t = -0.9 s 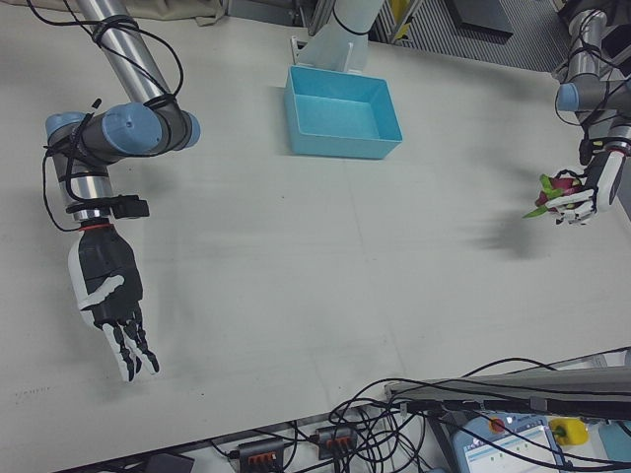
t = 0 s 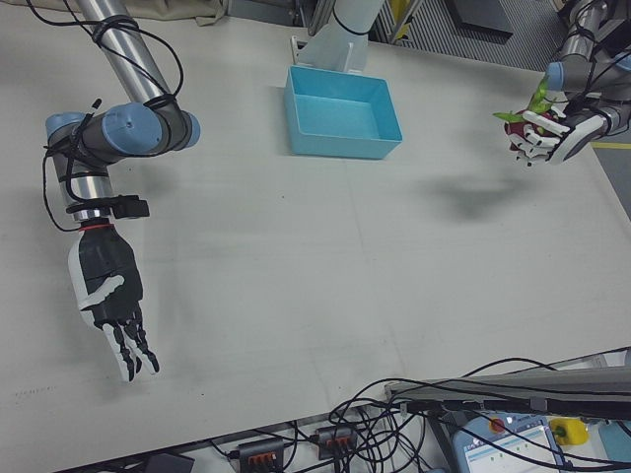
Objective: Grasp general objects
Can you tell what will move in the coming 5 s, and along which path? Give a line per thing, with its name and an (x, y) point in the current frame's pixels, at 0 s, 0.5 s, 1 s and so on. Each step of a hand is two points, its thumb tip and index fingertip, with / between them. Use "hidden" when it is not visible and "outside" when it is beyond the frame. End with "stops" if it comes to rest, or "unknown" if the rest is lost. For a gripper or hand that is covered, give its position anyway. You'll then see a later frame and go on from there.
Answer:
red toy fruit with green leaves: (527, 120) (501, 92) (477, 60) (471, 58) (468, 60) (459, 50) (448, 39) (438, 28) (432, 26) (426, 27) (421, 28)
right robot hand: (524, 114)/(514, 132) (496, 83)/(493, 98) (471, 52)/(468, 71) (464, 50)/(463, 68) (461, 53)/(461, 70) (453, 43)/(451, 62) (446, 29)/(442, 49) (439, 16)/(434, 36) (433, 14)/(427, 34) (427, 16)/(422, 35) (421, 18)/(416, 36)

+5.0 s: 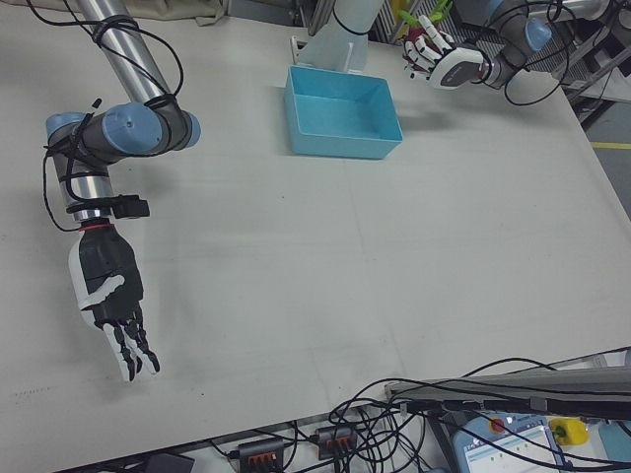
red toy fruit with green leaves: (421, 28) (412, 26) (409, 33) (410, 44) (411, 56) (415, 64) (415, 72) (408, 79) (401, 79) (395, 75) (389, 71)
right robot hand: (421, 18)/(416, 36) (411, 16)/(406, 35) (408, 22)/(403, 41) (409, 33)/(405, 52) (410, 44)/(406, 63) (416, 52)/(410, 71) (417, 59)/(410, 79) (410, 68)/(404, 86) (403, 70)/(397, 87) (395, 68)/(389, 82) (387, 66)/(381, 78)

